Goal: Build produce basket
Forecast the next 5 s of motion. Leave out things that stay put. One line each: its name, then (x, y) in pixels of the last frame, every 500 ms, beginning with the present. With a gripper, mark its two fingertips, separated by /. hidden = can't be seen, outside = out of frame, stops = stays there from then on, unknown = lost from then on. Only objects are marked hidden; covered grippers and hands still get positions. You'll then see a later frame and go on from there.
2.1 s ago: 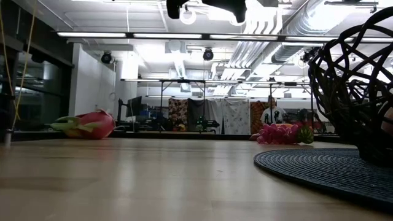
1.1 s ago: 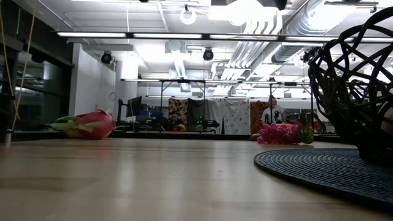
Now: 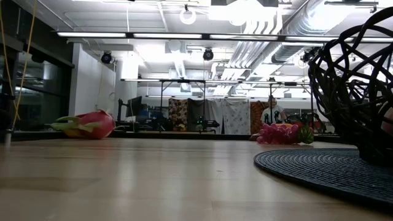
robot's right gripper: outside outside outside outside outside outside outside outside outside (267, 80)/(291, 81) (274, 117)/(300, 114)

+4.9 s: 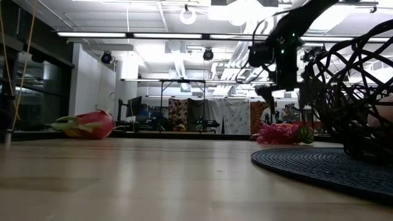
orange: (284, 132) (284, 132) (284, 132) (273, 90) (246, 13) hidden hidden (382, 74) (373, 101) (370, 108) (368, 116)
robot's right gripper: (274, 113)/(299, 110) (270, 128)/(296, 126) (274, 130)/(295, 128) (264, 85)/(280, 87) outside outside outside outside/(392, 61) (388, 94)/(373, 111) (381, 94)/(368, 111) (385, 91)/(365, 113)

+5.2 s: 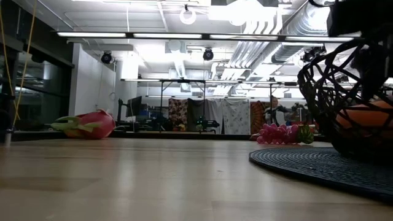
robot's left gripper: outside outside outside outside outside (164, 4)/outside (107, 73)/(123, 72) (84, 95)/(102, 98) (86, 95)/(104, 97) (85, 96)/(108, 99) (85, 109)/(107, 117)
robot's right gripper: (389, 83)/(364, 102) outside outside/(242, 13) outside/(229, 2) outside/(229, 3) outside/(229, 5) outside/(230, 8) stops

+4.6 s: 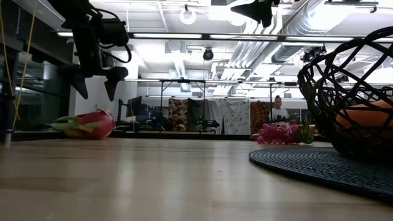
pink dragon fruit: (88, 125) (87, 126) (86, 126) (86, 126) (118, 68) (150, 3) (156, 1) (156, 1) (172, 3) (188, 5) (195, 7)
robot's left gripper: (87, 98)/(111, 100) (84, 113)/(106, 121) (82, 120)/(103, 129) (84, 121)/(103, 129) (109, 94)/(125, 94) outside outside outside outside (185, 2)/outside (190, 7)/outside
robot's right gripper: outside/(230, 8) outside/(230, 10) outside/(230, 10) outside/(230, 11) outside/(230, 12) outside/(230, 13) outside/(232, 15) outside/(231, 14) outside/(226, 7) outside outside/(202, 3)

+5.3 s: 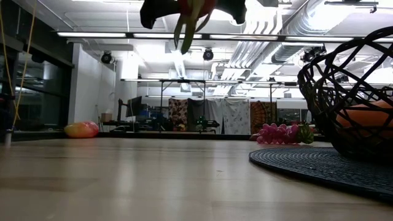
orange: (366, 122) (366, 122) (366, 122) (366, 122) (366, 122) (366, 122) (366, 122) (359, 123) (355, 123) stops
pink dragon fruit: (195, 7) (216, 11) (235, 14) (242, 11) (280, 6) (366, 5) (385, 47) (386, 83) (387, 92) (388, 96) (388, 97)
robot's left gripper: (190, 6)/outside (183, 12)/outside outside outside outside stops
robot's right gripper: outside/(202, 3) outside/(210, 5) outside/(244, 7) outside/(243, 5) outside outside outside outside outside outside outside/(289, 14)

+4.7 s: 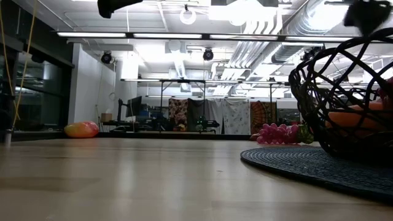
red-yellow mango: (82, 130) (82, 130) (82, 130) (82, 130) (82, 130) (82, 130) (82, 130) (82, 130) (80, 125) (93, 128) (93, 129)
robot's left gripper: outside outside outside outside (118, 49)/(135, 38) (70, 105)/(95, 111) (70, 122)/(96, 123) (64, 127)/(90, 130) (67, 128)/(83, 129) (82, 122)/(85, 123) (107, 107)/(108, 107)
robot's right gripper: outside/(367, 41) outside/(266, 18) outside/(218, 2) outside outside/(216, 2) outside/(216, 3) outside/(217, 9) stops

